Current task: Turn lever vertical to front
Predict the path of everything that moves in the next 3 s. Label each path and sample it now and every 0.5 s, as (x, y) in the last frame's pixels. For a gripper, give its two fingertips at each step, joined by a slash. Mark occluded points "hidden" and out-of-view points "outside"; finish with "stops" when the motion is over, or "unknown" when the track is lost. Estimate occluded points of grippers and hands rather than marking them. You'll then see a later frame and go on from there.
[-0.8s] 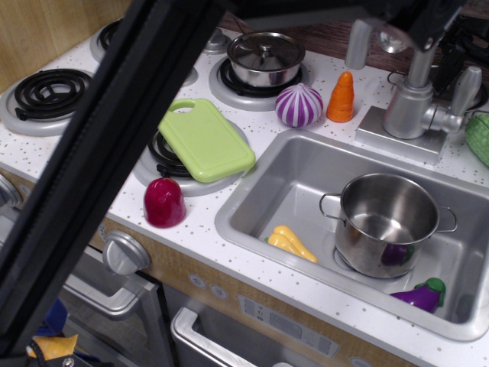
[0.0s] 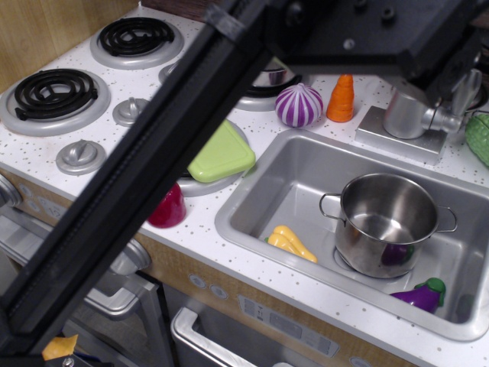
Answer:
silver faucet lever: (460, 101) (460, 101) (460, 102) (458, 108) (452, 122) (450, 127) (449, 130)
black robot gripper: (449, 89)/(478, 94) (448, 89)/(477, 94) (448, 91)/(477, 97) (443, 100)/(475, 107) (436, 125)/(467, 135) (435, 135)/(464, 144) (434, 141)/(463, 149)

